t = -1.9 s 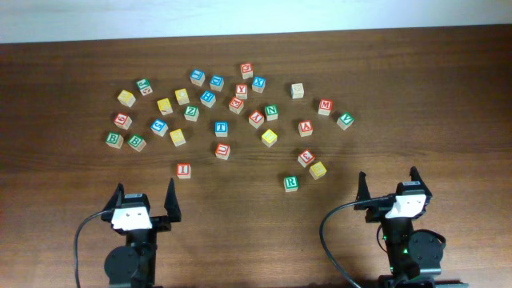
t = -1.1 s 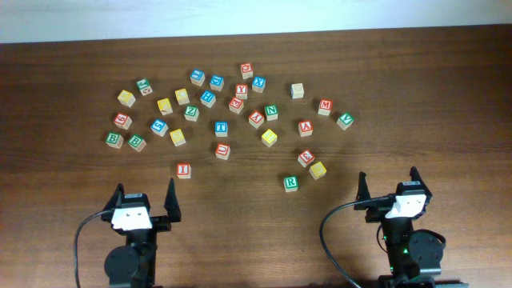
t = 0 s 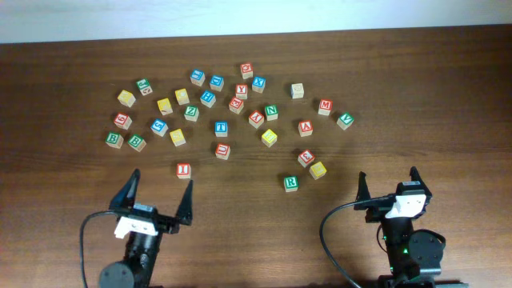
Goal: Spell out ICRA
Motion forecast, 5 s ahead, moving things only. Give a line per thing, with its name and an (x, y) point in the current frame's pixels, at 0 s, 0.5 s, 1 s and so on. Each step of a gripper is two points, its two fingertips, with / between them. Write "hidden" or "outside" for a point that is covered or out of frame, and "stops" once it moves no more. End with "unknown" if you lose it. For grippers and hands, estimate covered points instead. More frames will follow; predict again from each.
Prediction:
red letter I block: (184, 171) (184, 171) hidden (184, 171) (184, 171) (184, 171) (184, 171) (184, 171) (184, 171) (195, 166) (213, 180)
robot's left gripper: (138, 170)/(184, 179) (148, 166)/(191, 178) (168, 144)/(204, 149) (152, 168)/(190, 157) (167, 170)/(199, 165) (174, 170)/(194, 167) (177, 174)/(192, 171) (177, 173)/(189, 172) (179, 171)/(186, 170) (193, 166)/(199, 164) (210, 169)/(218, 168)

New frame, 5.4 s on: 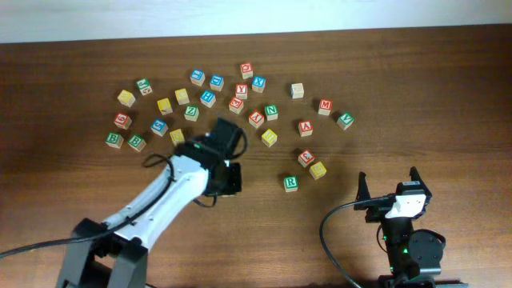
robot's left gripper: (220, 186)/(230, 186) (212, 190)/(228, 190) (221, 176)/(248, 178) (219, 193)/(236, 197) (224, 191)/(235, 194) (221, 193)/(230, 193) (229, 194)/(238, 194) (220, 194)/(249, 193) (186, 140)/(225, 130) (125, 148)/(161, 126) (129, 153)/(165, 132)

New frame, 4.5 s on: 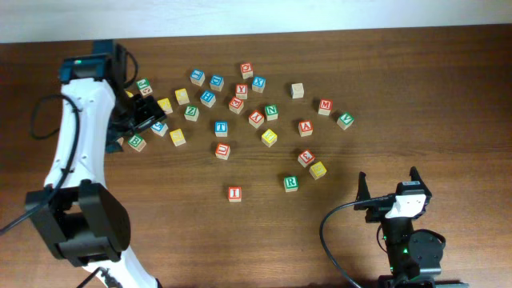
robot's left gripper: (125, 148)/(161, 126) (129, 153)/(165, 132) (167, 145)/(206, 131) (147, 143)/(184, 125) (128, 145)/(162, 122) (139, 144)/(174, 123) (142, 141)/(179, 123) (146, 147)/(182, 130) (168, 140)/(205, 131) (136, 142)/(171, 126) (142, 90)/(180, 74)
robot's right gripper: (362, 173)/(405, 171) (362, 173)/(405, 171) (359, 174)/(400, 170) (371, 213)/(383, 172) (337, 101)/(363, 76) (323, 132)/(351, 113) (302, 129)/(324, 129) (278, 143)/(303, 141) (297, 138)/(331, 134) (312, 136)/(349, 130) (313, 136)/(350, 130)

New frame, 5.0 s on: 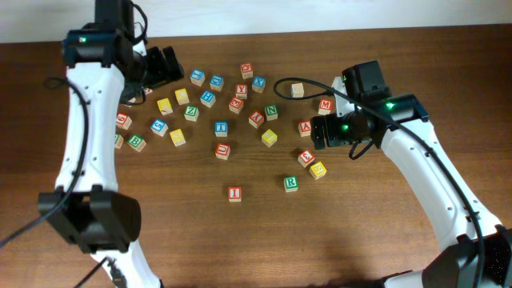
yellow letter C block: (182, 97) (182, 97) (182, 97) (182, 97) (182, 97) (182, 91) (198, 116) (218, 151) (237, 179) hidden hidden
robot's left gripper: (142, 90)/(180, 74) (169, 83)/(199, 75) (173, 93)/(195, 87) (177, 97)/(192, 93) (178, 96)/(186, 94) (178, 98)/(185, 95) (203, 110)/(211, 108) (238, 167)/(245, 167) (227, 176)/(235, 176) (250, 189)/(258, 189) (246, 191)/(254, 190)

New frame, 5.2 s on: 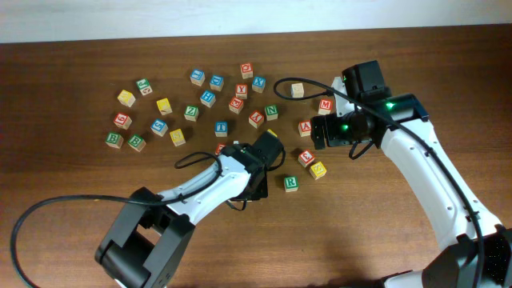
robot's left gripper: (241, 192)/(249, 192) (241, 191)/(250, 191) (239, 192)/(251, 192) (236, 187)/(254, 186) (213, 137)/(232, 133) (109, 159)/(144, 136) (127, 163)/(161, 139) (116, 162)/(153, 137) (115, 171)/(153, 146) stops
robot's right gripper: (313, 136)/(350, 130) (313, 136)/(350, 130) (313, 136)/(350, 130) (313, 136)/(350, 130) (313, 136)/(350, 130) (313, 136)/(350, 130) (313, 136)/(350, 130) (313, 135)/(350, 130) (266, 158)/(297, 157) (231, 181)/(260, 173) (279, 156)/(319, 155)

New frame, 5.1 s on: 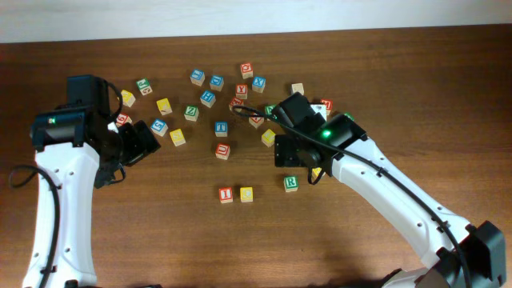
robot's left gripper: (115, 173)/(153, 148) (115, 172)/(153, 147) (116, 167)/(153, 140) (117, 166)/(153, 140) (119, 171)/(156, 146) (137, 165)/(173, 143) (129, 159)/(166, 139) (149, 156)/(185, 141) (169, 132)/(204, 120) (119, 149)/(155, 129) (121, 158)/(154, 135)
robot's right gripper: (285, 152)/(325, 152) (281, 146)/(321, 148) (275, 152)/(314, 153) (260, 144)/(298, 146) (259, 144)/(298, 146) (259, 144)/(297, 146) (299, 134)/(338, 142) (333, 132)/(371, 146) stops

